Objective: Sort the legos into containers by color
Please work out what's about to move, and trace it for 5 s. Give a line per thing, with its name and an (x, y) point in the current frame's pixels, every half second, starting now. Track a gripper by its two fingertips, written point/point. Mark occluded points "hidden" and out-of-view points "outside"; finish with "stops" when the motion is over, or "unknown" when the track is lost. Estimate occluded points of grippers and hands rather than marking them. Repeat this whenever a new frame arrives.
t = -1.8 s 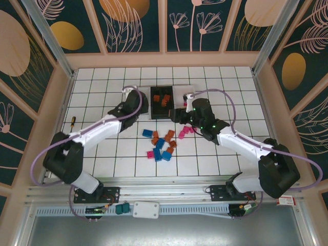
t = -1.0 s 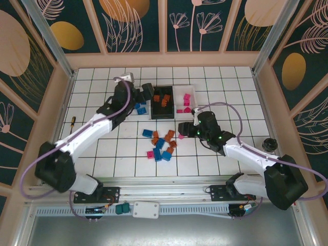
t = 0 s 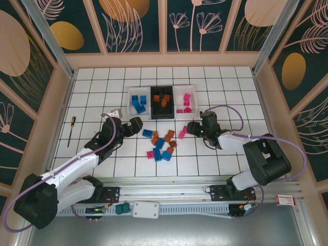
pink lego brick: (181, 135) (181, 135) (181, 135) (181, 135) (181, 135) hidden hidden hidden hidden hidden (181, 96)
robot's left gripper: (124, 125)/(139, 120) (124, 126)/(139, 120) (123, 130)/(137, 124) (121, 131)/(136, 125) (122, 133)/(136, 126) (122, 133)/(137, 127) (122, 133)/(137, 127) (123, 133)/(137, 127) stops
robot's right gripper: (190, 127)/(199, 129) (191, 126)/(196, 126) (185, 101)/(189, 101) (177, 93)/(184, 94) (178, 121)/(187, 121) (178, 132)/(187, 133) (180, 136)/(187, 136) (182, 128)/(186, 128) (178, 98)/(184, 99) (179, 101)/(189, 102) (184, 127)/(194, 128)

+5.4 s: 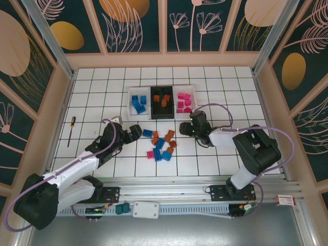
robot's left gripper: (124, 134)/(138, 128) (124, 134)/(138, 128) (126, 135)/(140, 130) (138, 144)/(151, 144) (143, 150)/(153, 151) (142, 151)/(150, 151) (131, 148)/(145, 148) (133, 153)/(144, 153) (141, 147)/(147, 147) (178, 100)/(184, 101) (177, 91)/(191, 91)
robot's right gripper: (182, 127)/(192, 128) (183, 124)/(188, 123) (182, 97)/(188, 97) (180, 96)/(189, 96) (183, 104)/(192, 105) (184, 101)/(193, 102) (184, 102)/(193, 102) (185, 102)/(194, 103) (186, 105)/(195, 105) (191, 119)/(200, 120) (179, 134)/(188, 132)

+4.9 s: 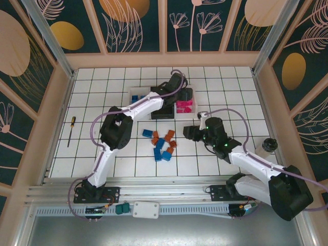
orange lego brick: (173, 144) hidden hidden hidden hidden hidden (160, 104) stops
robot's left gripper: (177, 93)/(189, 93) (162, 90)/(179, 91) (133, 126)/(149, 124) (129, 132)/(146, 130) (130, 138)/(146, 136) (135, 142)/(149, 141) (131, 135)/(148, 133) (125, 136)/(142, 133) (129, 139)/(146, 138) (136, 139)/(151, 139) (147, 138)/(159, 138)
robot's right gripper: (184, 128)/(193, 127) (172, 147)/(181, 144) (168, 143)/(176, 140) (173, 143)/(177, 141) (163, 108)/(167, 107) (156, 96)/(165, 95) (154, 125)/(162, 122) (153, 135)/(160, 132) (156, 131)/(158, 130) (160, 98)/(163, 97) (162, 101)/(169, 100)

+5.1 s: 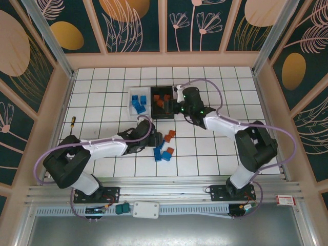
orange lego brick: (172, 133) (172, 133) (172, 133) (172, 133) (172, 133) hidden hidden hidden hidden hidden (160, 107)
robot's left gripper: (148, 137)/(159, 137) (149, 141)/(154, 141) (153, 118)/(158, 118) (158, 97)/(167, 97) (149, 93)/(166, 90) (131, 123)/(147, 120) (126, 131)/(142, 128) (125, 134)/(142, 131) (125, 135)/(141, 132) (127, 140)/(144, 137) (139, 131)/(153, 131)
robot's right gripper: (164, 103)/(172, 102) (170, 107)/(177, 105) (176, 117)/(184, 116) (175, 134)/(183, 133) (170, 131)/(179, 131) (169, 131)/(178, 131) (183, 134)/(188, 134) (183, 137)/(193, 137) (177, 127)/(181, 127) (158, 99)/(166, 97) (164, 102)/(174, 100)

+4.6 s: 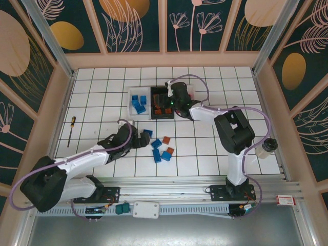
blue lego brick: (148, 133) hidden hidden hidden hidden (144, 106) stops
blue lego brick: (167, 156) (167, 156) (167, 156) (167, 156) (167, 156) (166, 155) hidden hidden hidden (145, 100) (145, 100)
robot's left gripper: (129, 138)/(146, 136) (140, 130)/(154, 131) (140, 128)/(148, 128) (137, 101)/(147, 100) (134, 89)/(151, 87) (128, 124)/(145, 121) (124, 131)/(141, 128) (120, 137)/(137, 133) (128, 142)/(144, 140) (151, 152)/(165, 155) (152, 155)/(157, 156)
robot's right gripper: (157, 98)/(167, 97) (166, 104)/(176, 102) (172, 113)/(182, 112) (174, 135)/(183, 133) (169, 155)/(178, 150) (165, 161)/(172, 155) (165, 158)/(168, 155) (142, 112)/(146, 110) (136, 98)/(144, 95) (153, 104)/(162, 101) (161, 107)/(170, 104)

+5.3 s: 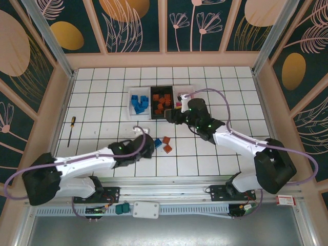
blue lego brick: (156, 143) (156, 143) (156, 143) hidden hidden hidden hidden hidden (143, 97) stops
robot's left gripper: (146, 145)/(150, 146) (134, 105)/(138, 104) (132, 97)/(147, 93) (121, 120)/(138, 116) (115, 132)/(131, 127) (114, 133)/(130, 127) (115, 133)/(131, 128) (120, 136)/(136, 131) (124, 134)/(139, 130) (127, 135)/(143, 131) (130, 136)/(145, 134)
robot's right gripper: (166, 111)/(175, 109) (171, 119)/(180, 117) (163, 133)/(172, 129) (149, 139)/(158, 134) (150, 143)/(159, 137) (153, 144)/(159, 138) (139, 101)/(146, 98) (136, 91)/(146, 87) (155, 124)/(166, 119) (164, 154)/(174, 149) (165, 143)/(170, 140)

